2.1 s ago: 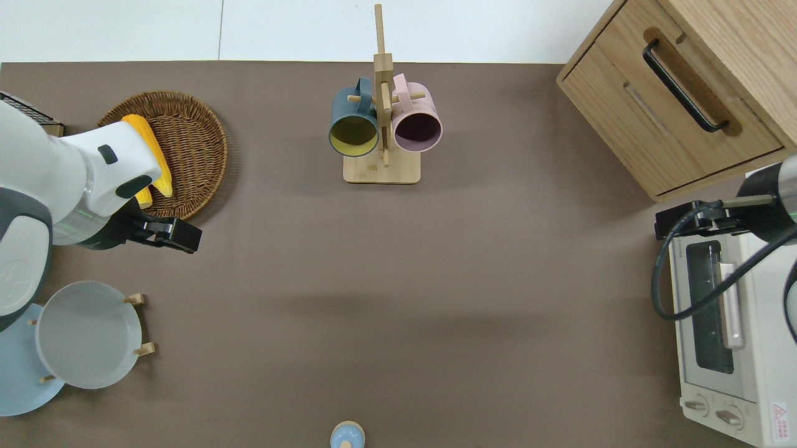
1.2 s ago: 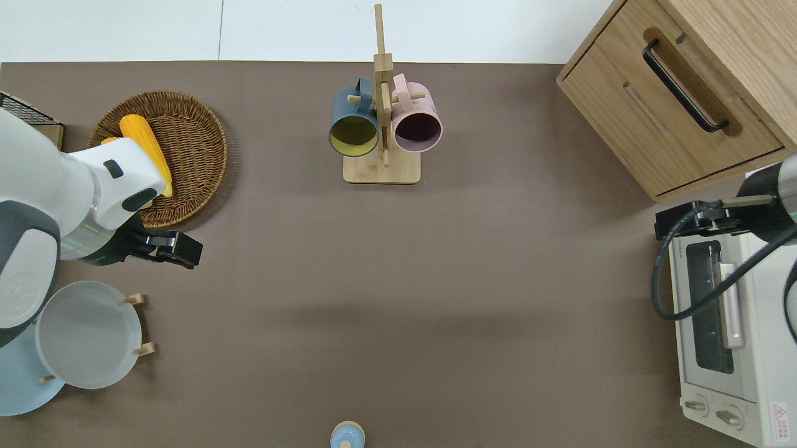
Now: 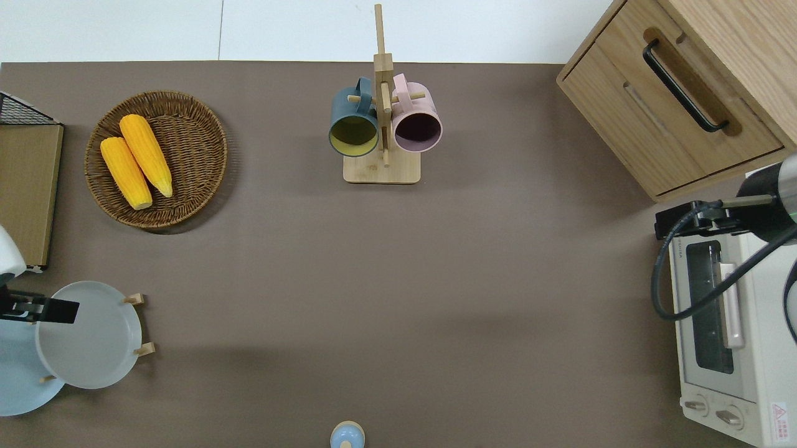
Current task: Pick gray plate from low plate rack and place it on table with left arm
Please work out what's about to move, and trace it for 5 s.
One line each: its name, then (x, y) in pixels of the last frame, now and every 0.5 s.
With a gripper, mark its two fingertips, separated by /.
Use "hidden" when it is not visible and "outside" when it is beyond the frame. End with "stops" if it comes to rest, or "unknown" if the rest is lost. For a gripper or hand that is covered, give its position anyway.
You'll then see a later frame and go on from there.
gray plate: (88, 335) (88, 335) (88, 335) (90, 334) (92, 334) (91, 333) (88, 335) (63, 343) (55, 348) (78, 351) (133, 346)
left gripper: (77, 310)/(73, 315) (79, 324)/(75, 328) (81, 338)/(77, 341) (84, 342)/(84, 341) (86, 344)/(92, 340) (87, 345)/(90, 340) (88, 345)/(88, 341) (63, 349)/(62, 345) (57, 350)/(54, 347) (72, 349)/(68, 348) (120, 343)/(115, 342)

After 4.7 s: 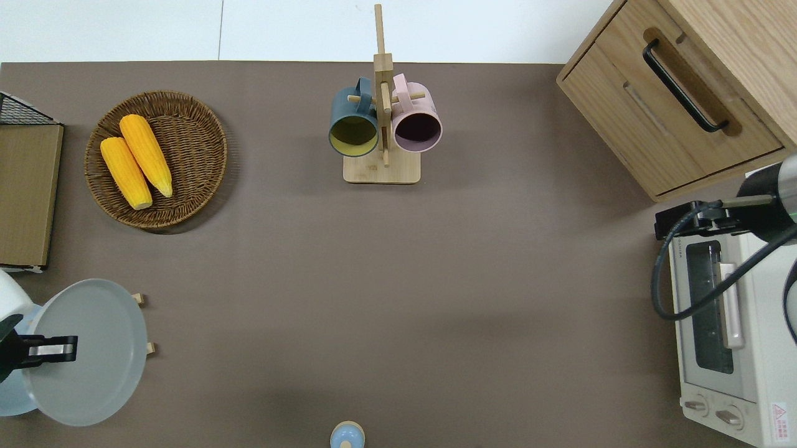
gray plate: (87, 352) (156, 343) (205, 336) (224, 334) (244, 332) (258, 330) (262, 328) stops
left gripper: (77, 348)/(73, 348) (141, 340)/(137, 339) (187, 334)/(183, 333) (208, 332)/(203, 332) (228, 331)/(224, 331) (243, 329)/(239, 330) (249, 326)/(245, 328) (249, 318)/(244, 321) (233, 296)/(230, 300) (212, 281)/(209, 285) (181, 263)/(181, 269)

